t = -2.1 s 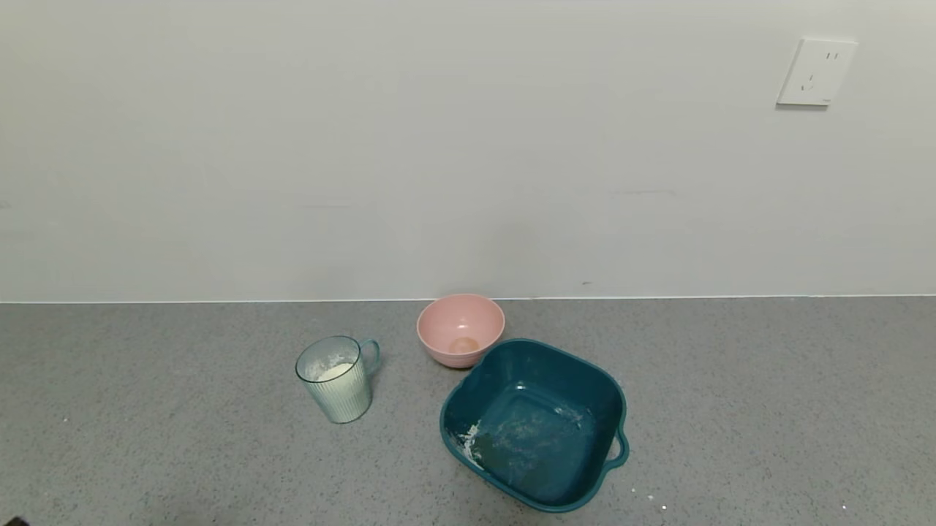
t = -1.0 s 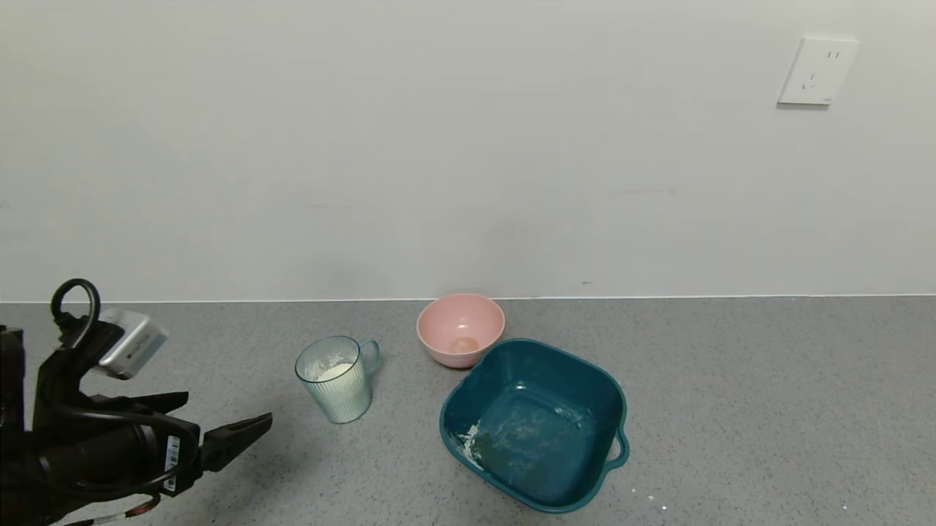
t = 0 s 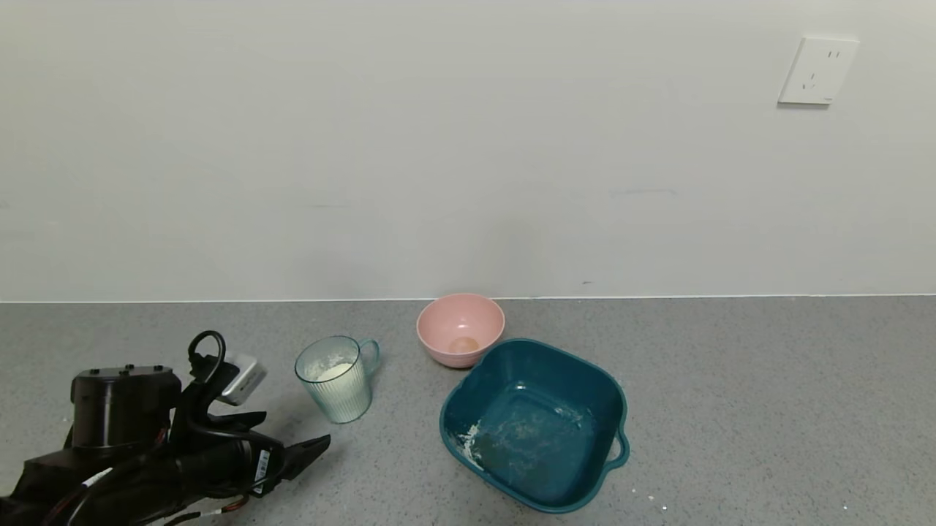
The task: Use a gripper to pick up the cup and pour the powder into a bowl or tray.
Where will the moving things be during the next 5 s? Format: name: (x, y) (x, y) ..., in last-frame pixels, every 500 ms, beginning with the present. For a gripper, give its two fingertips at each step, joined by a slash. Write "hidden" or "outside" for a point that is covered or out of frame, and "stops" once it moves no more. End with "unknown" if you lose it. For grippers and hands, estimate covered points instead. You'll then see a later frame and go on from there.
robot's left gripper: (257, 417)/(320, 439) (275, 409)/(335, 429) (285, 396)/(344, 415) (294, 404)/(350, 423) (304, 385)/(359, 403) (310, 380)/(364, 397) (313, 378)/(367, 395) (316, 372)/(369, 387) (325, 374)/(367, 386) (325, 373)/(365, 385) (320, 359)/(361, 369)

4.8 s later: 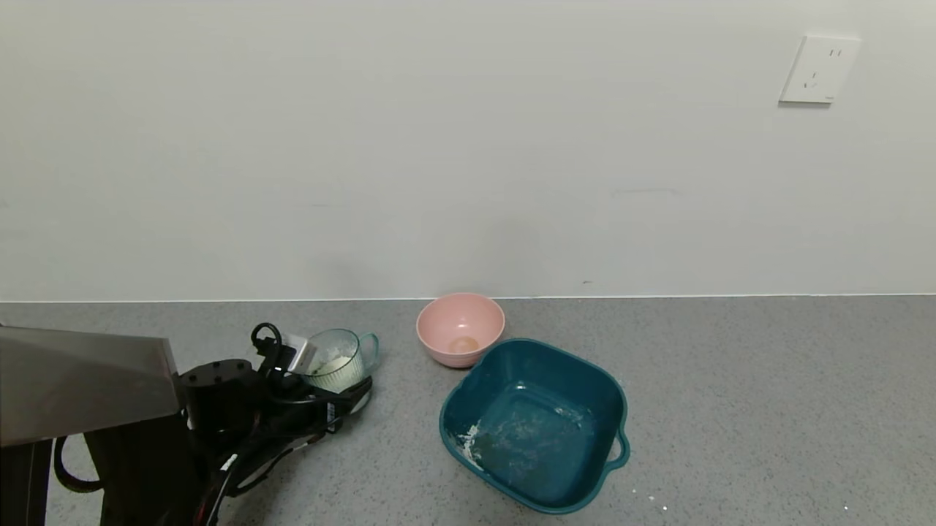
clear ribbed cup with powder: (336, 373) (332, 348) (338, 307) (357, 283) (371, 283) (384, 283) (398, 283) (405, 284) (410, 291) (413, 295) (417, 296)
robot's left gripper: (324, 368)/(364, 379) (317, 347)/(359, 357) (317, 306)/(362, 315) (331, 281)/(378, 296) (348, 270)/(390, 294) (353, 268)/(391, 295) (370, 258)/(404, 290) (377, 256)/(404, 291) (378, 262)/(401, 299) (383, 264)/(399, 304) (389, 261)/(402, 302)

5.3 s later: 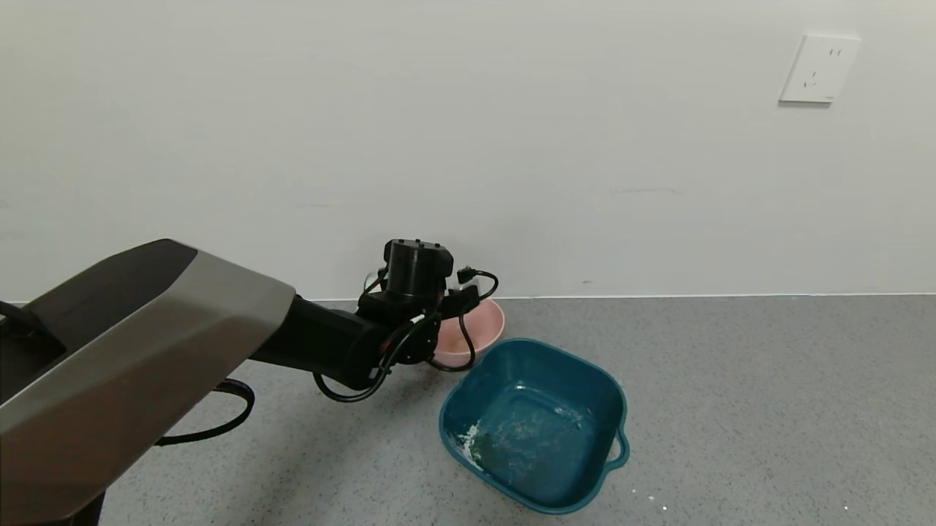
robot's left gripper: (393, 264)/(403, 305) (405, 260)/(409, 301) (413, 261)/(414, 303) (416, 261)/(415, 303) (417, 262)/(413, 305) (416, 269)/(409, 312) (412, 269)/(404, 312) (406, 267)/(396, 310) stops

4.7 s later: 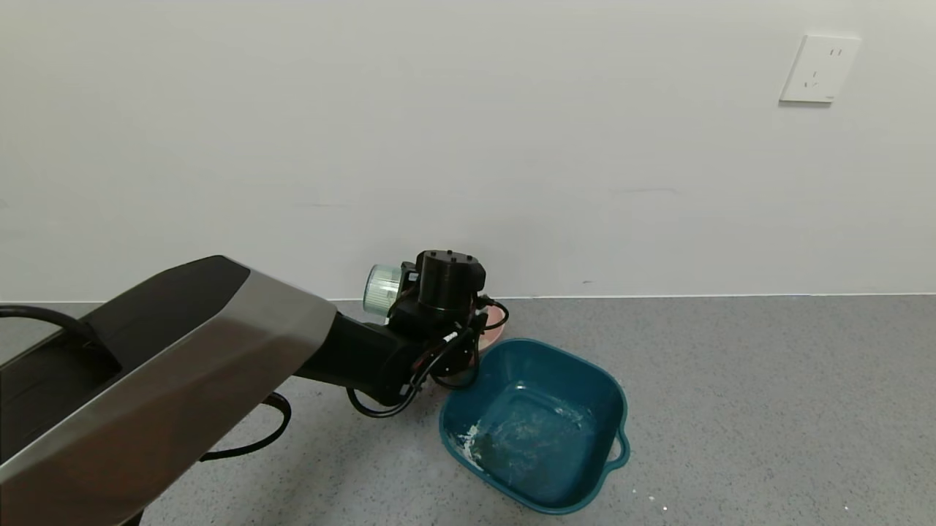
clear ribbed cup with powder: (418, 298) (421, 301) (420, 302) (416, 295) (412, 288) (389, 285) (372, 292) (363, 296) (350, 306) (336, 311) (325, 322)
robot's left gripper: (401, 266)/(392, 310) (404, 269)/(394, 312) (403, 270)/(393, 313) (404, 269)/(394, 312) (394, 255)/(390, 299) (365, 253)/(375, 297) (356, 268)/(380, 309) (329, 276)/(364, 312) (327, 290)/(368, 318) (320, 306)/(362, 325) (307, 317)/(349, 329)

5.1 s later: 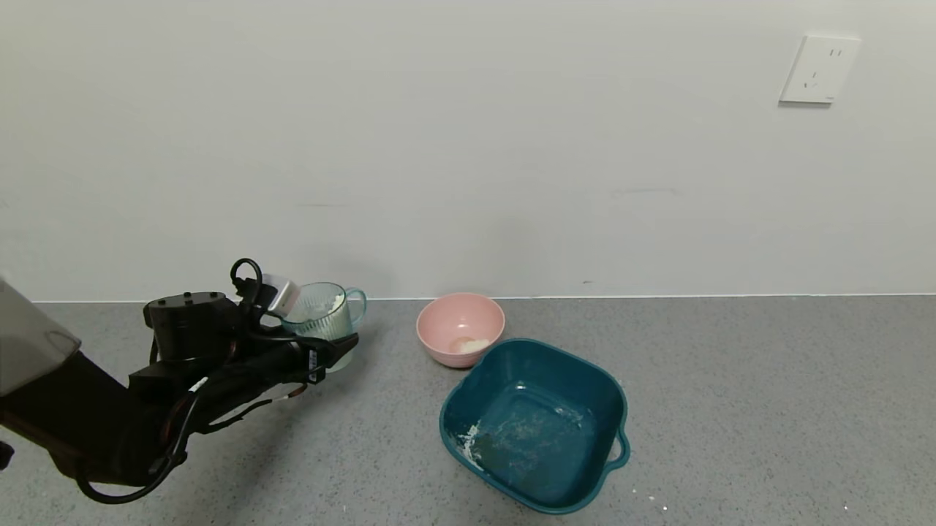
clear ribbed cup with powder: (322, 326) (332, 338) (341, 350) (343, 355) stops
robot's left gripper: (308, 324)/(349, 335) (318, 332)/(358, 342) (328, 346)/(367, 356) (330, 350)/(368, 359) (326, 348)/(372, 358) (324, 348)/(373, 359) (312, 337)/(364, 348) (265, 302)/(328, 313) (88, 267)/(186, 276) outside/(22, 401) outside

